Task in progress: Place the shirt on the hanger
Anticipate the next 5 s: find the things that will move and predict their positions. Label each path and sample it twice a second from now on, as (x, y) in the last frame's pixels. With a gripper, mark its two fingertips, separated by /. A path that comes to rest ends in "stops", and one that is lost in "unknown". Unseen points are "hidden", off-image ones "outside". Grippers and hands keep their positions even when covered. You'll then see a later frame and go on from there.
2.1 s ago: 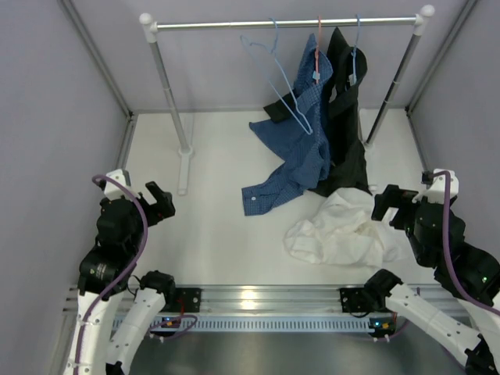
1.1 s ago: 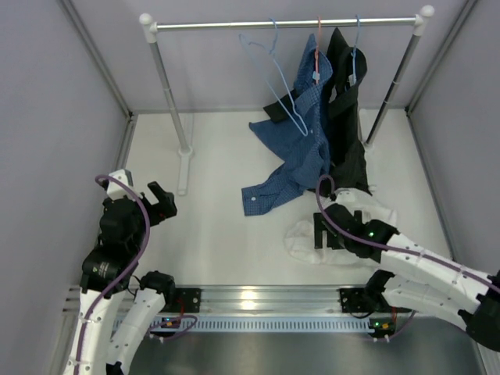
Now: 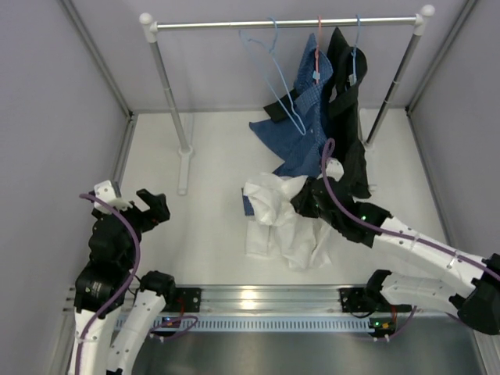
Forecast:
white shirt: (287, 221) (287, 226) (288, 226) (282, 222) (253, 208) (258, 252) (258, 252) (258, 252) (257, 249) (253, 242) (249, 251)
robot's left gripper: (134, 206)/(162, 195) (139, 205)/(168, 194) (140, 205)/(169, 194) (138, 206)/(167, 196) (111, 218)/(137, 205) (168, 193)/(193, 191) (229, 217)/(255, 222) (244, 215)/(258, 220) (241, 210)/(241, 210) (229, 156)/(229, 157) (238, 223)/(238, 223)
robot's right gripper: (291, 200)/(295, 201) (268, 211)/(288, 206) (260, 208)/(274, 200) (248, 187)/(249, 186) (306, 123)/(307, 123) (304, 216)/(304, 216) (311, 210)/(312, 210) (312, 215)/(313, 214) (310, 215)/(311, 214) (287, 181)/(287, 181) (303, 225)/(305, 224)

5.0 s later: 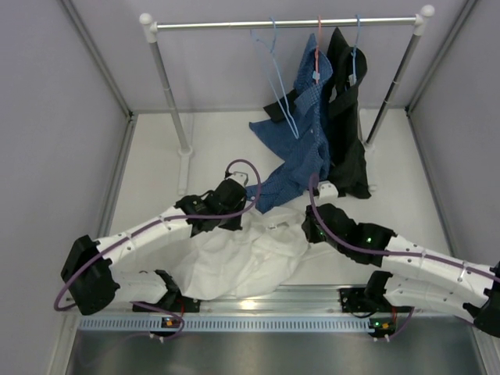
robot's left gripper: (239, 222)/(239, 222) (241, 218)/(241, 218) (243, 219)/(243, 219) (256, 203)/(256, 203) (247, 215)/(257, 218) (255, 215)/(264, 217) (257, 213)/(257, 213) (250, 211)/(250, 211) (243, 210)/(244, 210) (234, 213)/(234, 213) (231, 217)/(231, 218)
robot's right gripper: (302, 225)/(306, 224) (272, 225)/(291, 206) (272, 211)/(273, 211) (282, 184)/(282, 183) (288, 194)/(289, 193) (287, 195)/(288, 194) (285, 196)/(286, 196) (273, 184)/(292, 173) (289, 111)/(312, 102) (278, 112)/(287, 109) (281, 111)/(285, 109)

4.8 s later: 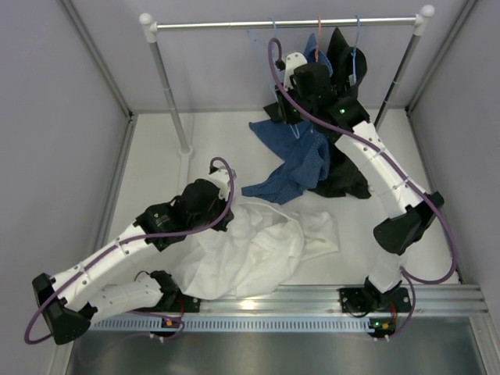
white shirt: (251, 248) (251, 248) (251, 248) (251, 248) (251, 248) (251, 247) (249, 241) (248, 240) (247, 239) (245, 240) (233, 220)
light blue wire hanger: (275, 79) (276, 79) (276, 78) (278, 71) (280, 64) (285, 74) (302, 153) (305, 197) (300, 218) (288, 210) (277, 189)
robot's left gripper: (232, 216)/(232, 216) (232, 219)/(232, 219) (232, 220)/(232, 220) (232, 220)/(232, 220) (231, 220)/(231, 220) (231, 214)/(231, 214) (233, 198)/(233, 198) (237, 193)/(237, 193) (246, 199)/(246, 199) (248, 191)/(249, 191) (244, 175)/(244, 175)
robot's right gripper: (280, 112)/(285, 109) (283, 109)/(285, 108) (286, 104)/(287, 104) (286, 96)/(287, 96) (287, 84)/(288, 84) (296, 88)/(297, 87) (322, 180)/(322, 180) (339, 235)/(339, 235) (322, 236)/(323, 235) (302, 221)/(303, 221) (288, 216)/(288, 215)

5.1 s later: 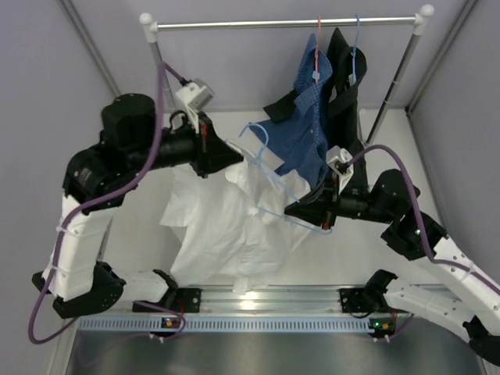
white shirt: (231, 216) (232, 236) (232, 239) (232, 240) (233, 239) (235, 237) (236, 241) stops
light blue wire hanger: (276, 186) (271, 208) (264, 212) (262, 211) (265, 213) (270, 217) (273, 225) (277, 228) (276, 229) (277, 231) (276, 224)
robot's left gripper: (242, 156)/(242, 157) (255, 198)/(255, 198) (246, 201)/(246, 202) (247, 200)/(248, 200) (230, 182)/(246, 212) (257, 168)/(263, 206) (260, 176)/(260, 213) (258, 187)/(257, 222) (260, 199)/(258, 221) (261, 211)/(259, 222) (258, 217)/(258, 219)
robot's right gripper: (285, 210)/(285, 209) (281, 225)/(282, 225) (273, 231)/(273, 231) (268, 227)/(268, 226) (271, 226)/(271, 225) (277, 231)/(277, 230) (282, 240)/(282, 239) (287, 242)/(287, 241) (289, 244)/(289, 244) (289, 246)/(289, 245) (290, 248)/(293, 231)

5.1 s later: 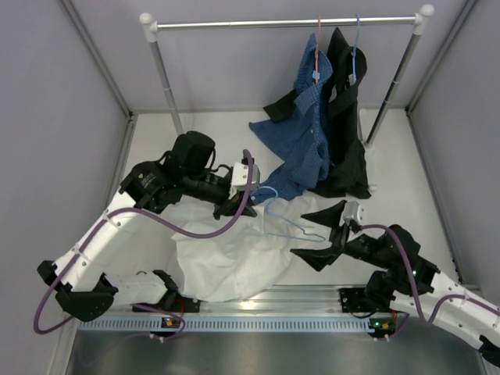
white shirt: (236, 242) (235, 241) (233, 240) (233, 240) (237, 239) (249, 235) (248, 234) (246, 233) (248, 238) (255, 253) (263, 255)
light blue wire hanger: (275, 222) (264, 198) (257, 187) (257, 188) (257, 190) (254, 198) (255, 193) (256, 187) (261, 195) (274, 223) (280, 233)
robot's left gripper: (256, 213)/(256, 214) (240, 183)/(240, 184) (238, 187)/(238, 188) (238, 188)/(238, 189) (235, 192)/(236, 193) (234, 203)/(235, 204) (234, 190)/(235, 190) (237, 181)/(238, 182) (247, 186)/(247, 187) (263, 221)/(263, 222) (267, 226)/(267, 228)
robot's right gripper: (291, 247)/(301, 216) (303, 220)/(321, 208) (278, 221)/(291, 214) (275, 222)/(279, 219) (299, 204)/(300, 204) (316, 180)/(316, 180) (303, 189)/(304, 189) (266, 220)/(268, 219) (300, 219)/(315, 206) (267, 213)/(275, 196) (263, 213)/(263, 210)

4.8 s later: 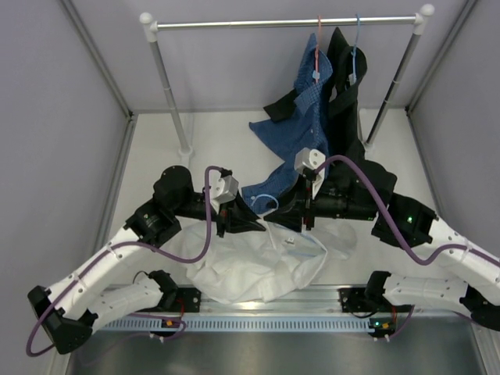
white shirt: (262, 255) (265, 251) (273, 235) (286, 232) (283, 227) (283, 224) (280, 237) (282, 245) (282, 243) (284, 242) (278, 239)
light blue wire hanger: (279, 233) (286, 229) (314, 216) (324, 217) (320, 209) (322, 203) (303, 213) (303, 234) (304, 230) (299, 216) (298, 207)
robot's left gripper: (266, 226)/(266, 227) (262, 191)/(268, 223) (205, 176)/(230, 192) (231, 181)/(238, 184) (216, 173)/(216, 173) (206, 177)/(222, 175) (238, 141)/(253, 175) (275, 196)/(266, 225) (281, 204)/(269, 227) (277, 208)/(263, 232) (275, 206)/(270, 223)
robot's right gripper: (264, 216)/(266, 206) (268, 203)/(268, 202) (308, 181)/(309, 180) (317, 186)/(317, 185) (328, 181)/(329, 180) (330, 177)/(330, 176) (299, 195)/(300, 193) (301, 222)/(301, 220) (299, 218)/(300, 216) (295, 200)/(296, 199) (296, 191)/(296, 190)

